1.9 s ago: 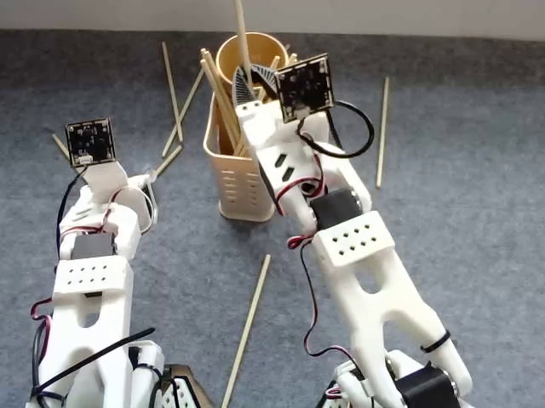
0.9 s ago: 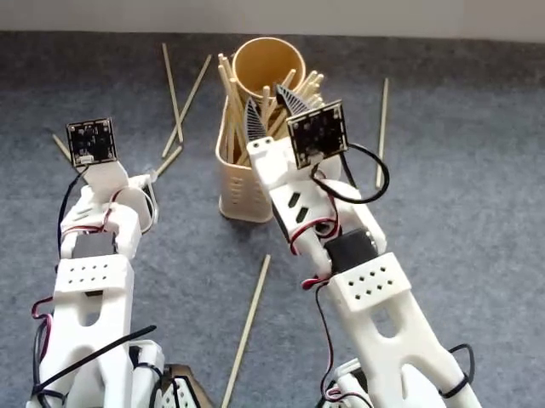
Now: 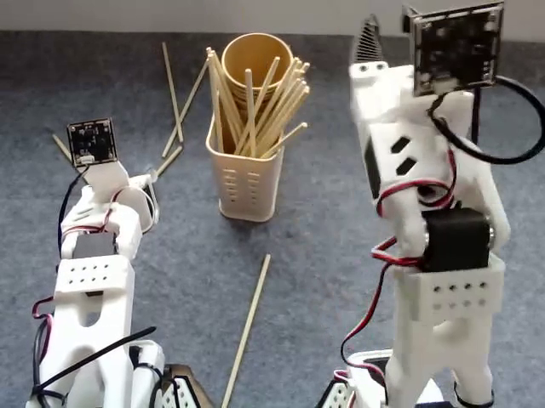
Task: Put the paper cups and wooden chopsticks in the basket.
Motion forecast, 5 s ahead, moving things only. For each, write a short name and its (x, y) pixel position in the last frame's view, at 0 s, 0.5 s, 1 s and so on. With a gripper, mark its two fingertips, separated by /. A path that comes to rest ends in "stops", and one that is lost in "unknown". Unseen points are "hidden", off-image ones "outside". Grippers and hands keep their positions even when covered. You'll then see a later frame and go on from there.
wooden chopstick: hidden hidden hidden (383, 133) (385, 135) (380, 115) (364, 56) (371, 99) (342, 126) (289, 122) (242, 88)
right gripper: (370, 16)/(409, 8) (375, 105)/(411, 102) (364, 140)/(395, 140) (378, 145)/(399, 146) (379, 143)/(390, 144) (376, 115)/(385, 115) (359, 53)/(370, 52) (363, 52)/(377, 52) (333, 115)/(347, 114) (283, 125)/(296, 122) (235, 90)/(247, 86)

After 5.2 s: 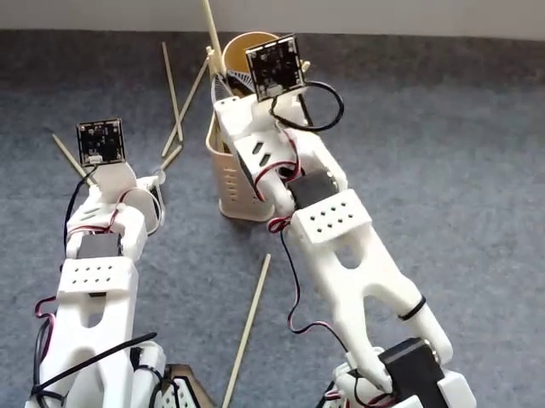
wooden chopstick: (223, 75) (236, 119) (227, 121) stops
wooden chopstick: (246, 332) (246, 332) (246, 332) (246, 332) (249, 333) (260, 335) (260, 335) hidden hidden hidden hidden
left gripper: (122, 172)/(158, 173) (122, 172)/(158, 173) (120, 198)/(158, 203) (194, 268)/(224, 292) (218, 283)/(246, 302) (245, 274)/(272, 288) (262, 283)/(276, 291) (272, 246)/(282, 252) (277, 160)/(286, 164) (274, 0)/(288, 3) (200, 57)/(221, 59)
right gripper: (216, 76)/(227, 71) (227, 83)/(261, 71) (266, 126)/(307, 104) (347, 230)/(387, 216) (354, 266)/(389, 254) (357, 265)/(393, 256) (369, 262)/(404, 256) stops

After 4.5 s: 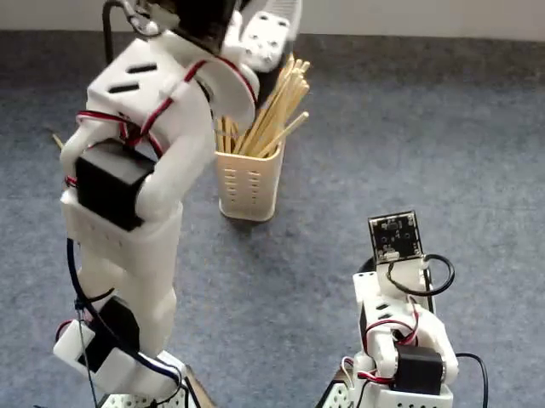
wooden chopstick: (92, 184) (92, 184) (92, 184) (92, 184) (92, 173) (91, 162) (126, 165) (149, 187) (149, 181) (147, 169) (138, 124)
wooden chopstick: hidden hidden hidden (134, 201) (134, 201) (135, 200) (137, 198) (135, 199) (135, 189) (135, 177) (135, 169)
left gripper: (274, 0)/(288, 3) (200, 57)/(221, 59) (127, 114)/(154, 114) (53, 172)/(87, 170) (68, 173)/(90, 173) (83, 175)/(92, 175) (113, 174)/(119, 179) (119, 178)/(130, 197) (123, 173)/(134, 190) (130, 166)/(138, 177) (129, 127)/(136, 135)

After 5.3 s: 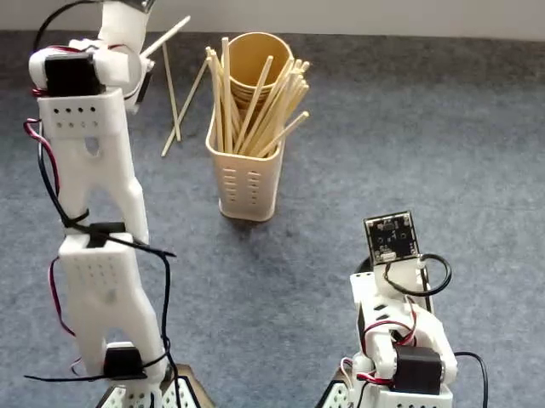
wooden chopstick: (127, 68) hidden hidden (251, 56) (271, 79) (281, 89) (277, 88) (274, 91) (278, 92) (278, 92) (272, 97)
wooden chopstick: hidden hidden hidden (253, 61) (266, 82) (264, 107) (256, 117) (256, 121) (256, 123) stops
left gripper: (120, 75)/(129, 83) (192, 14)/(204, 19) (223, 27)/(236, 33) (254, 40)/(268, 47) (257, 41)/(286, 50) (235, 52)/(272, 67) (214, 94)/(246, 114) (188, 57)/(222, 74) (210, 78)/(248, 103) (221, 109)/(256, 132) (211, 116)/(244, 137)

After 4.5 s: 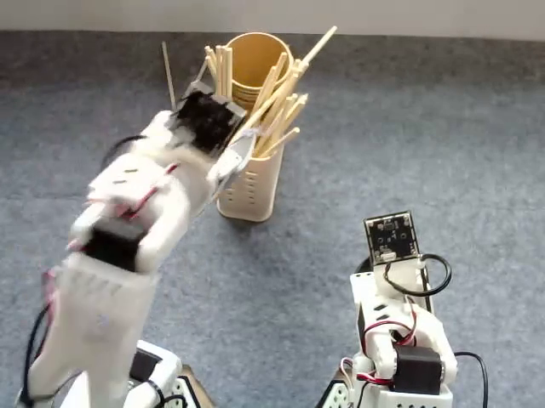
wooden chopstick: (278, 92) (272, 97) (267, 101) (261, 106) (261, 106) (261, 107) (262, 110) stops
wooden chopstick: (256, 123) (253, 124) (250, 124) (246, 124) stops
left gripper: (221, 109)/(256, 132) (211, 116)/(244, 137) (202, 122)/(231, 142) (192, 129)/(219, 147) (163, 141)/(191, 155) (145, 149)/(173, 160) (169, 143)/(193, 156) (184, 143)/(207, 158) (172, 152)/(202, 172) (187, 110)/(218, 129) (175, 111)/(210, 128)

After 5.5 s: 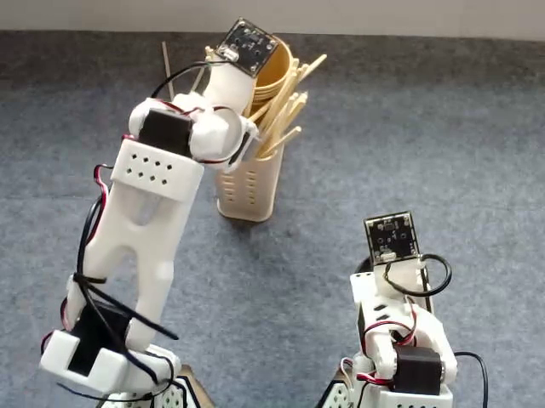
wooden chopstick: hidden (222, 122) (233, 125) stops
wooden chopstick: (266, 109) (243, 94) (233, 74) (206, 83) (182, 93) (165, 152) (154, 187) (154, 187) (151, 187) hidden hidden
stack of brown paper cups: (257, 85) (246, 82) (262, 86) (256, 84) stops
left gripper: (213, 128)/(244, 151) (225, 109)/(235, 118) (222, 83)/(232, 90) (197, 87)/(208, 95) (168, 93)/(184, 100) (108, 140)/(140, 141) (85, 170)/(123, 168) (117, 175)/(148, 173) (147, 159)/(156, 159) (173, 79)/(183, 79) (274, 0)/(287, 0)

